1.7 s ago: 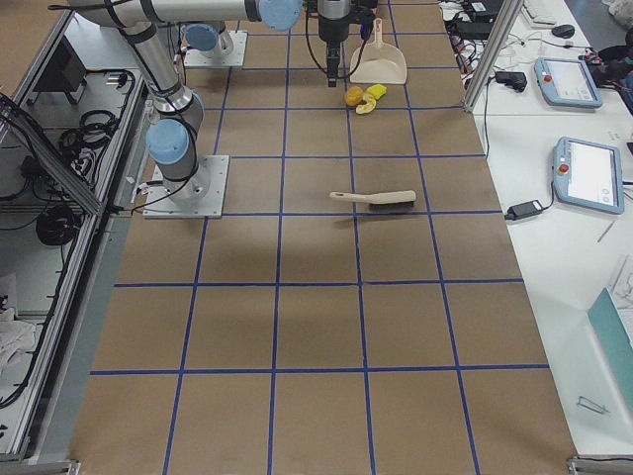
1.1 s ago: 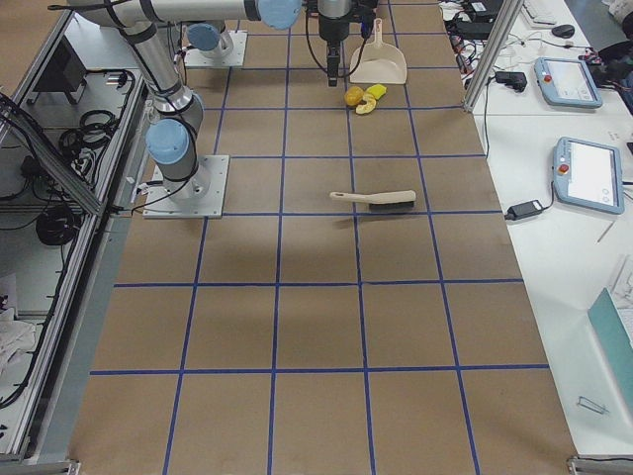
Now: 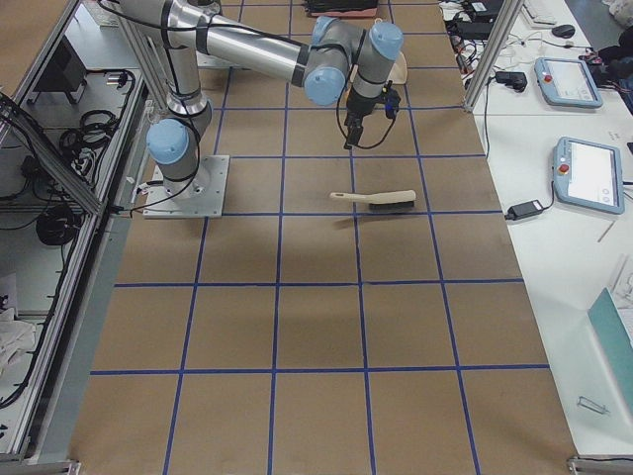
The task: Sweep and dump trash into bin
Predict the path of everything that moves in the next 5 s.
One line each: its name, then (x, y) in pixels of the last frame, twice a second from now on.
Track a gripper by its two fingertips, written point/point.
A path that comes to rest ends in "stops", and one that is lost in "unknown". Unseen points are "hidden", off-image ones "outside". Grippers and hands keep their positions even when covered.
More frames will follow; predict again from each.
beige hand brush: (380, 200) (380, 200) (380, 200) (380, 200) (379, 198) (380, 194) (375, 180) (370, 165) (363, 151) (353, 137) (343, 122)
robot's left gripper: outside outside (379, 10)/(358, 11) (385, 23)/(364, 22) (386, 28)/(365, 27) (391, 33)/(371, 32) (390, 41)/(370, 40) (389, 46)/(370, 44) (386, 49)/(371, 48) (381, 51)/(375, 50) (378, 51)/(376, 51)
robot's right gripper: (347, 126)/(346, 148) (352, 165)/(357, 187) (345, 186)/(350, 208) (341, 188)/(347, 209) (341, 195)/(344, 206) (342, 196)/(344, 203) (338, 175)/(339, 181) (332, 158)/(332, 163) (324, 137)/(323, 141) (319, 120)/(317, 124) (311, 105)/(308, 109)

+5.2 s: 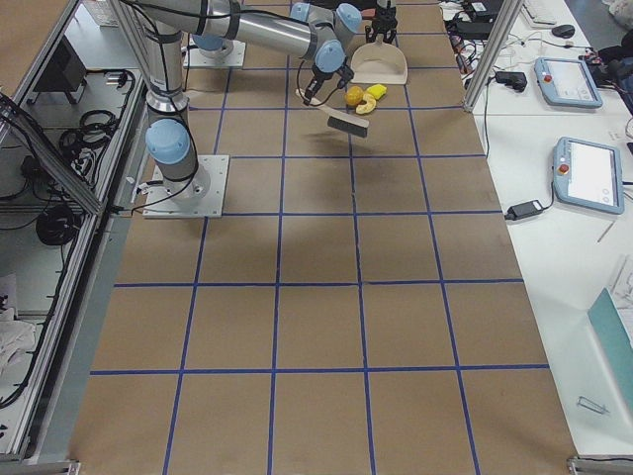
beige hand brush: (339, 118) (334, 111) (334, 105) (343, 103) (352, 100) (357, 98) (361, 95) (365, 92) (369, 87) (369, 81) (369, 75)
round orange food piece: (353, 96) (353, 96) (354, 95) (356, 93) (358, 90) (359, 87) (361, 84) (363, 81) (365, 77) (365, 71) (365, 65)
yellow sponge piece: (376, 91) (376, 91) (376, 91) (377, 90) (379, 89) (381, 86) (385, 81) (388, 77) (394, 74) (394, 70) (392, 64)
curved pale yellow food piece: (367, 104) (367, 104) (367, 103) (369, 101) (371, 98) (373, 95) (376, 91) (379, 87) (382, 81) (380, 74) (378, 68)
robot's right gripper: (309, 101)/(306, 104) (306, 94)/(303, 97) (309, 88)/(305, 91) (318, 86)/(314, 89) (325, 84)/(322, 87) (329, 81)/(326, 84) (332, 79)/(329, 83) (334, 77)/(332, 82) (339, 74)/(336, 79) (340, 71)/(338, 76) (337, 66)/(336, 72)

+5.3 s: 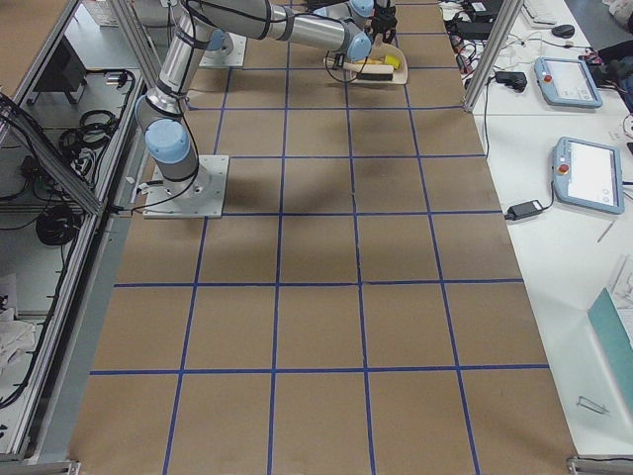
beige hand brush: (369, 71) (370, 68) (372, 70) (373, 90) (373, 115) (374, 139) (380, 166) (386, 188) (385, 196) (384, 202) (383, 201)
beige dustpan: (379, 61) (379, 61) (379, 61) (380, 58) (382, 53) (384, 49) (384, 30) (383, 13) hidden hidden hidden
round orange food piece: (365, 61) (363, 60) (362, 59) (364, 57) (366, 54) (368, 50) (367, 33) (365, 17) hidden hidden hidden
yellow sponge piece: (392, 61) (393, 60) (393, 59) (394, 56) (395, 53) (396, 49) (395, 31) (393, 15) hidden hidden hidden
curved pale yellow food piece: (377, 64) (377, 62) (377, 62) hidden hidden hidden hidden (383, 21) hidden hidden hidden
robot's left gripper: (377, 51)/(375, 51) (378, 51)/(376, 50) (378, 51)/(376, 51) (378, 51)/(376, 51) (379, 51)/(377, 51) (379, 46)/(377, 46) (378, 33)/(376, 33) (371, 6)/(369, 6) outside outside outside
robot's right gripper: (336, 64)/(335, 69) (336, 61)/(335, 66) (338, 63)/(337, 68) (345, 70)/(344, 75) (346, 88)/(345, 93) (338, 126)/(338, 132) (341, 162)/(341, 168) (350, 186)/(351, 193) (349, 196)/(349, 203) stops

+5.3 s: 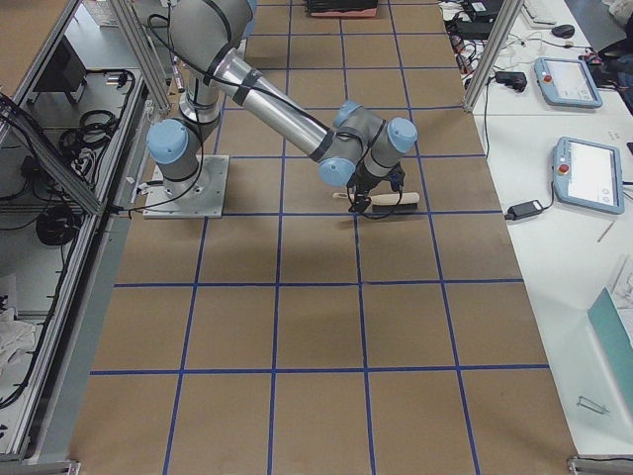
beige dustpan: hidden hidden hidden hidden hidden hidden (370, 6) (377, 25) (385, 48) (384, 54) (382, 55)
robot's left gripper: outside outside outside outside outside outside outside (372, 17)/(370, 16) (383, 37)/(381, 37) (385, 43)/(383, 43) (381, 43)/(379, 43)
robot's right gripper: (349, 188)/(350, 211) (353, 184)/(355, 208) (352, 159)/(355, 183) (342, 130)/(344, 153) (342, 89)/(342, 111) (345, 56)/(345, 76) (344, 56)/(344, 77) (348, 57)/(349, 78) stops

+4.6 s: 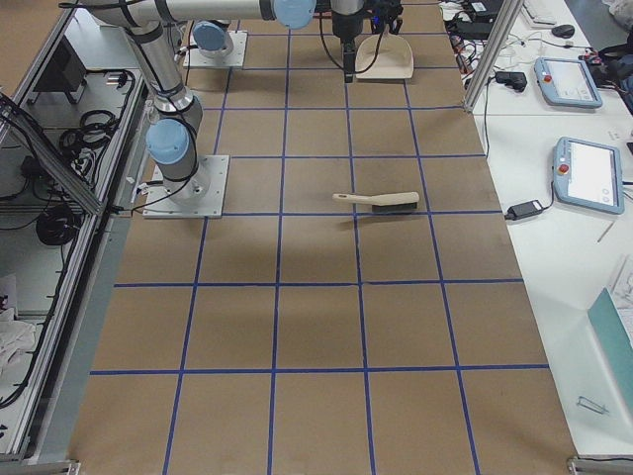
robot's left gripper: (384, 44)/(382, 44) (380, 43)/(378, 43) (378, 43)/(376, 42) (377, 44)/(375, 44) (378, 46)/(375, 46) (384, 46)/(371, 45) (389, 38)/(369, 36) (391, 33)/(371, 32) (393, 29)/(372, 29) (390, 20)/(369, 22) (383, 6)/(367, 12)

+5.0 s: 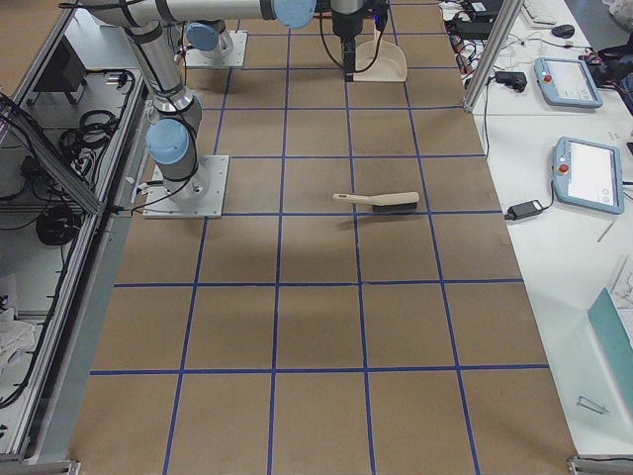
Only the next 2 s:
robot's left gripper: (383, 5)/(367, 11) outside/(360, 0) outside outside outside

